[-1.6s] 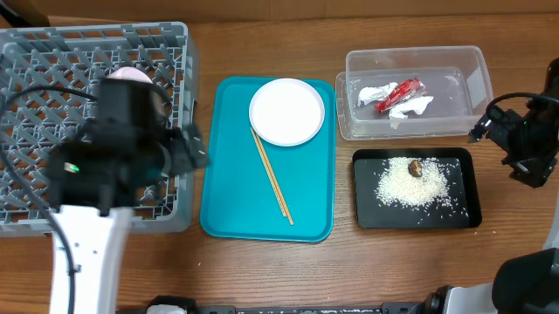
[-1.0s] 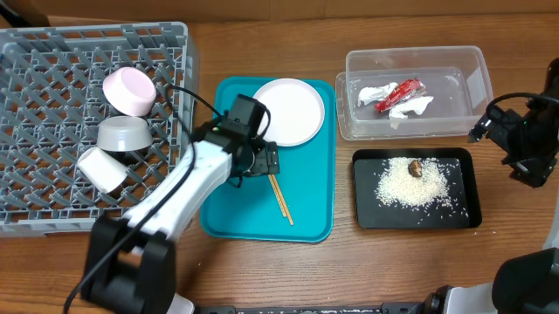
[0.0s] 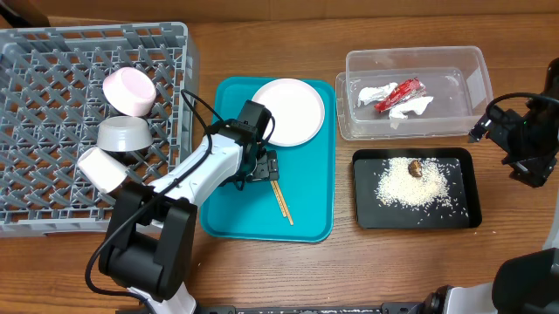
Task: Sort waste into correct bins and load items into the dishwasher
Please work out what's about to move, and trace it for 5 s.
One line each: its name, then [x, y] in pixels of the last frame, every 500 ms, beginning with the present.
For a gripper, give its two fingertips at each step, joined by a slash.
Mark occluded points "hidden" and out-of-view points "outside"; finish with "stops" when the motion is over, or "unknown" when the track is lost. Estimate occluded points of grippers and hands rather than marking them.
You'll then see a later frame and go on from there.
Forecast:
wooden chopstick: [268, 172] [261, 174] [254, 177] [247, 180] [227, 148] [177, 125] [172, 134] stops
robot's left gripper: [228, 177]/[268, 173] [232, 178]/[272, 175] [232, 185]/[267, 183] [246, 186]/[247, 186] [234, 162]/[235, 162] [169, 124]/[169, 124] [159, 130]/[179, 130] [221, 140]/[248, 139] [267, 175]/[293, 175] [265, 184]/[278, 183] [264, 184]/[274, 183]

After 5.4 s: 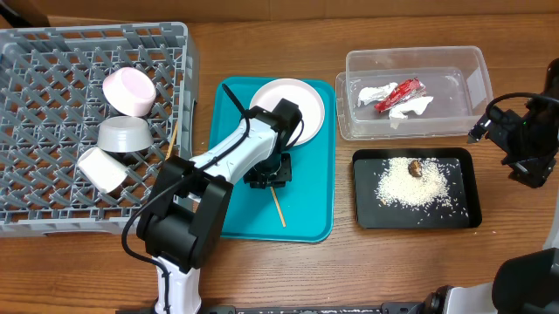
wooden chopstick: [270, 181] [255, 178] [200, 136] [181, 136] hidden [177, 140] stops
white round plate: [286, 112] [295, 113] [295, 113] [295, 113] [295, 113] [295, 113] [281, 121] [259, 134] [243, 112] [207, 105] [176, 102]
robot's left gripper: [263, 187]/[273, 186] [255, 183]/[255, 183] [205, 134]/[205, 134] [159, 126]/[170, 125] [183, 118]/[206, 120] [278, 110]/[304, 130] [283, 144]/[300, 159] [284, 159]/[284, 159] [270, 108]/[270, 108] [207, 83]/[207, 83] [188, 91]/[193, 89]

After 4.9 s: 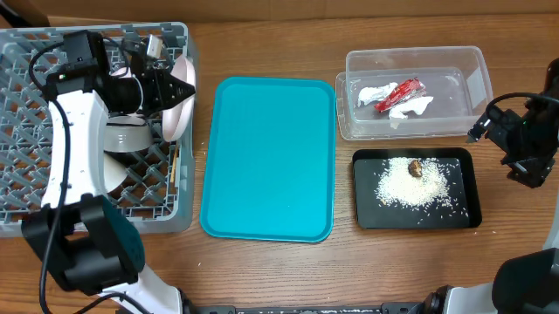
white round plate: [178, 99] [170, 107] stops
robot's left gripper: [193, 90]/[194, 89] [158, 94]/[186, 85] [144, 143]/[191, 135] [132, 162]/[183, 156] [127, 203]/[184, 203] [132, 215]/[188, 215] [132, 215]/[188, 215] [132, 215]/[188, 215] [132, 215]/[188, 215] [132, 215]/[188, 215] [151, 191]/[203, 197]
robot's right gripper: [467, 143]/[508, 175] [463, 141]/[504, 171] [381, 104]/[424, 109] [385, 119]/[431, 120] [420, 152]/[474, 153] [415, 156]/[469, 157] [426, 164]/[479, 161] [412, 174]/[458, 172] [407, 177]/[453, 174] stops

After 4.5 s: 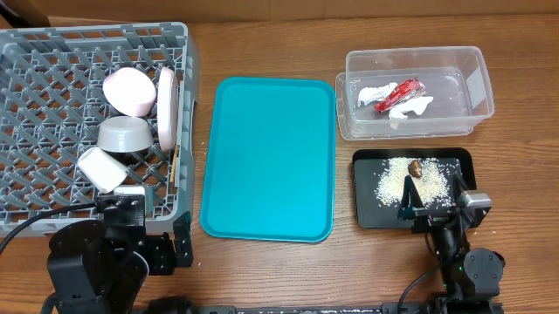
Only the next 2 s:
robot's left gripper: [132, 215]/[188, 215] [151, 191]/[203, 197] [154, 176]/[203, 179] [162, 183]/[208, 185] [162, 183]/[208, 185]

